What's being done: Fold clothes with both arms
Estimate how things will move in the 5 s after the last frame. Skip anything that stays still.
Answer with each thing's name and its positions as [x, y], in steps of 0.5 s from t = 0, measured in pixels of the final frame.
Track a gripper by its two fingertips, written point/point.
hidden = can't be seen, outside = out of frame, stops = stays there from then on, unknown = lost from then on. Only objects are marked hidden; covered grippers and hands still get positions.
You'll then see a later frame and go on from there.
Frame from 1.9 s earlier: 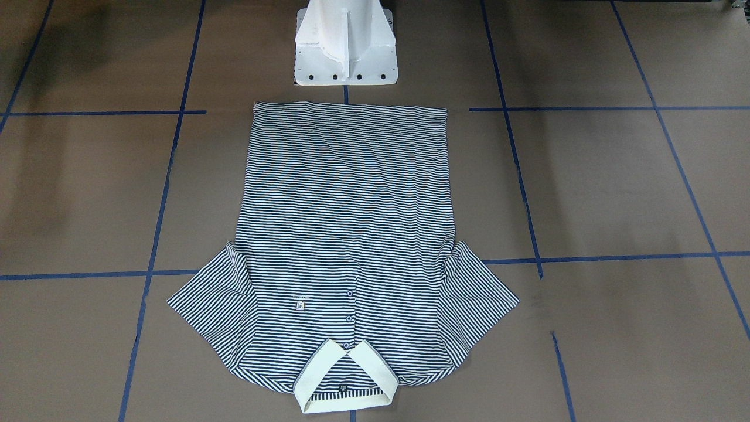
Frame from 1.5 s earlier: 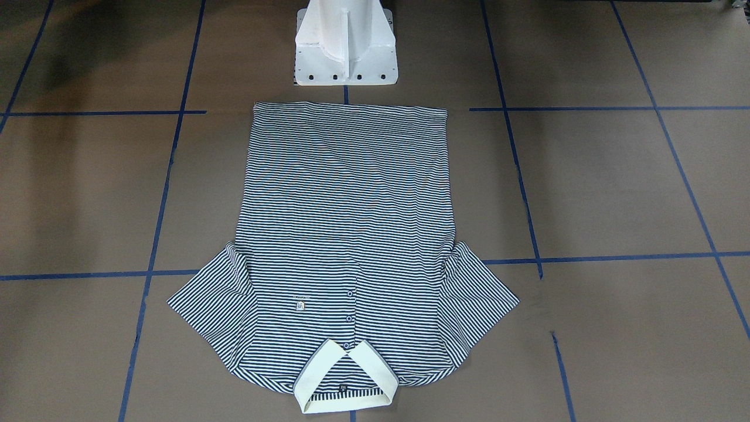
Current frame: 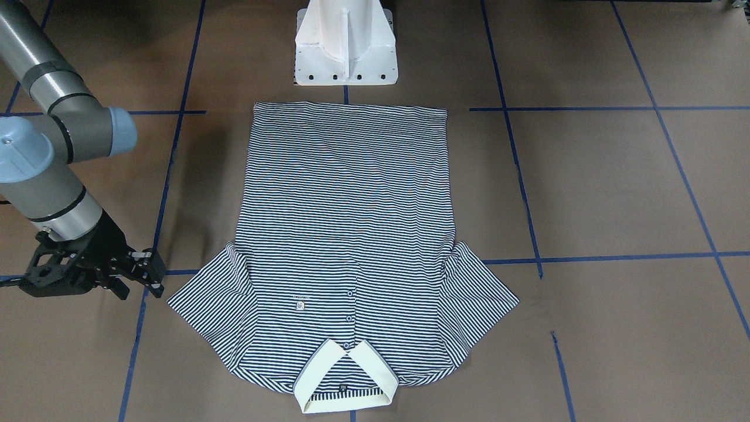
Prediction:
robot's left gripper: outside outside outside outside outside outside outside outside outside outside [708, 232]/[672, 222]
robot's right gripper: [160, 293]/[125, 295] [182, 300]/[154, 301] [188, 301]/[163, 302] [186, 302]/[162, 303] [178, 305]/[175, 305] [186, 302]/[186, 302] [245, 286]/[245, 286] [317, 283]/[315, 282] [338, 279]/[312, 272] [268, 270]/[215, 270] [144, 257]/[87, 268]

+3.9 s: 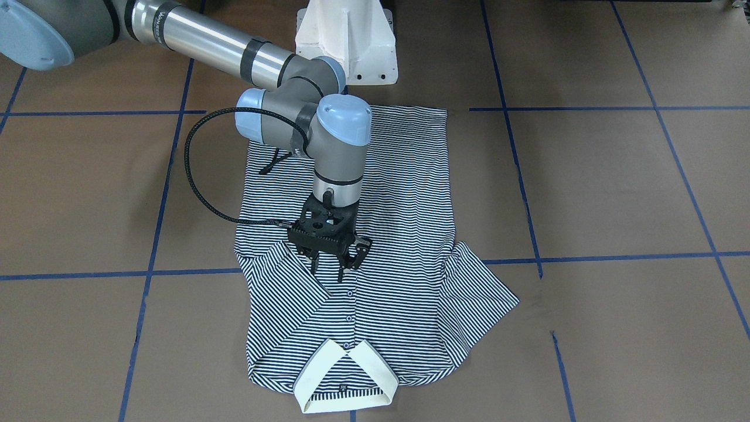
robot's left gripper: outside outside [722, 227]/[686, 216] [594, 280]/[565, 277] [557, 311]/[530, 310] [534, 307]/[509, 306] [524, 303]/[503, 302] [510, 304]/[509, 304] [479, 300]/[479, 300] [413, 280]/[412, 280] [397, 287]/[395, 287]
robot's right gripper: [338, 280]/[315, 273] [281, 271]/[229, 269] [152, 259]/[95, 269] [106, 244]/[52, 257] [98, 244]/[44, 256] stops

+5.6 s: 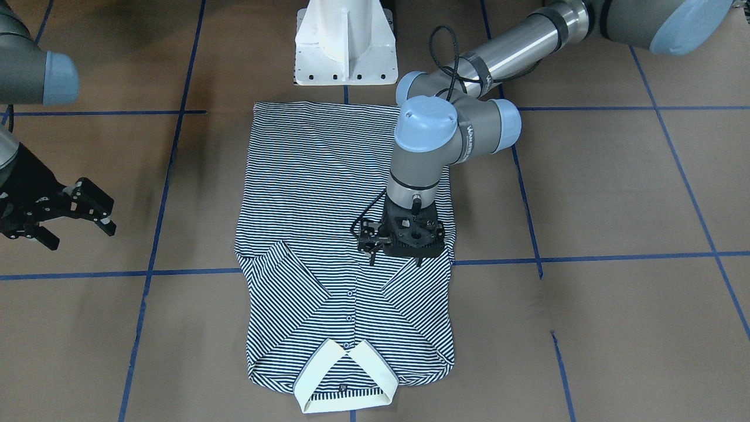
robot's left gripper: [415, 264]/[375, 263] [436, 210]/[392, 201] [431, 157]/[391, 148] [432, 122]/[399, 119] [447, 116]/[421, 116] [452, 113]/[430, 112] stops
robot's right gripper: [115, 232]/[62, 245] [188, 176]/[144, 185] [237, 116]/[200, 119] [252, 96]/[220, 97] stops

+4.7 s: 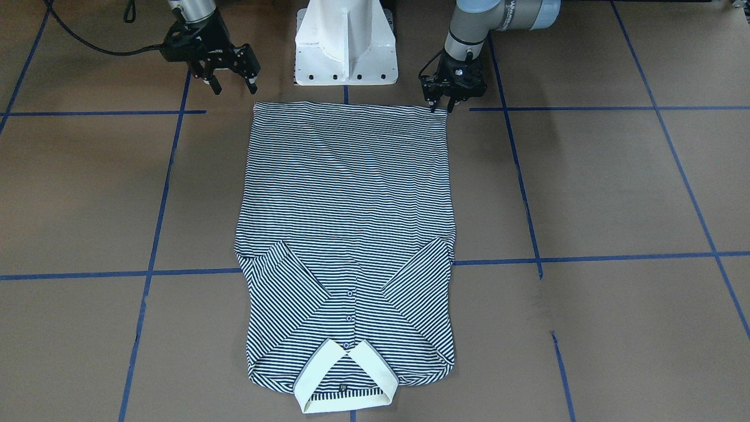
striped polo shirt with white collar: [347, 253] [347, 253] [347, 253] [347, 253] [347, 253] [347, 253] [347, 253] [347, 252] [348, 209] [348, 190] [347, 184]
robot's left gripper: [447, 112]/[431, 112] [446, 112]/[433, 112] [438, 111]/[438, 111] [435, 105]/[434, 105] [434, 104]/[434, 104] [434, 104]/[433, 104] [434, 104]/[433, 104] [433, 102]/[433, 102] [434, 46]/[433, 46] [434, 4]/[434, 4] [456, 62]/[456, 62]
robot's right gripper: [255, 93]/[222, 94] [254, 94]/[222, 94] [255, 93]/[222, 93] [261, 91]/[232, 90] [270, 101]/[253, 99] [267, 108]/[251, 105] [263, 108]/[253, 106] [257, 105]/[257, 105] [245, 67]/[245, 67] [226, 14]/[226, 14] [229, 70]/[229, 70]

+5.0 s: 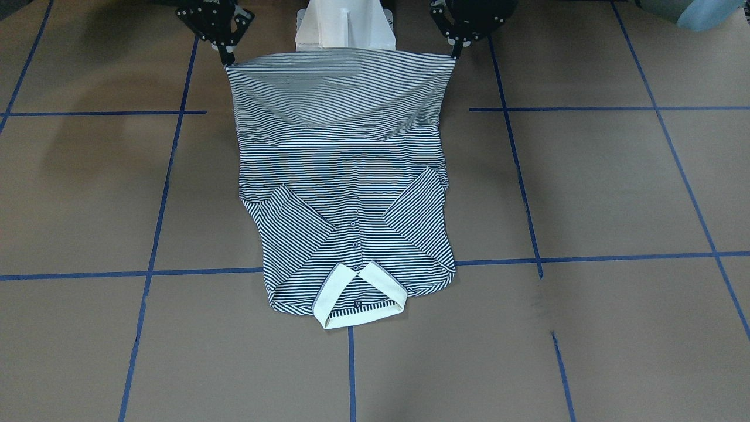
striped polo shirt with white collar: [347, 182] [355, 212] [360, 235] stops
robot's left gripper: [454, 57]/[454, 57] [474, 143]/[474, 143] [481, 227]/[481, 227] [483, 265]/[483, 265] [484, 267]/[482, 267] [495, 254]/[461, 249] [495, 204]/[453, 194] [473, 172]/[440, 169] [451, 169]/[435, 169] [447, 168]/[433, 167] [440, 166]/[439, 166]
robot's right gripper: [230, 64]/[230, 64] [228, 161]/[228, 161] [256, 239]/[256, 239] [256, 272]/[256, 271] [240, 284]/[240, 284] [254, 286]/[226, 281] [249, 274]/[200, 272] [246, 266]/[197, 264] stops

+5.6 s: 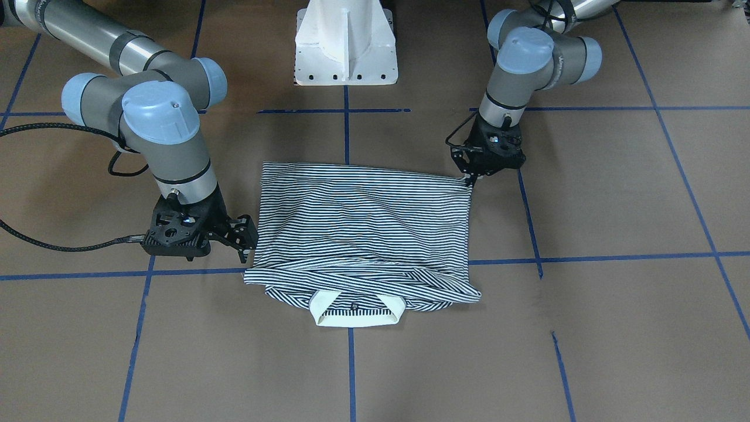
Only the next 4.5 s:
striped polo shirt with white collar: [362, 240] [393, 267] [424, 293] [435, 302] [435, 302] [435, 302] [435, 302] [427, 299] [399, 287] [371, 275]
robot's left gripper: [467, 185]/[467, 185] [518, 260]/[517, 260] [546, 354]/[546, 354] [572, 358]/[548, 352] [587, 349]/[537, 336] [588, 348]/[537, 335] [586, 348]/[536, 335] [585, 348]/[535, 335] [577, 345]/[527, 332] [567, 337]/[518, 324]
robot's right gripper: [243, 260]/[195, 258] [243, 259]/[195, 257] [244, 259]/[197, 255] [271, 256]/[228, 248] [334, 282]/[309, 272] [358, 298]/[334, 287] [356, 300]/[331, 290] [349, 297]/[339, 293] [317, 275]/[315, 274] [279, 234]/[277, 234]

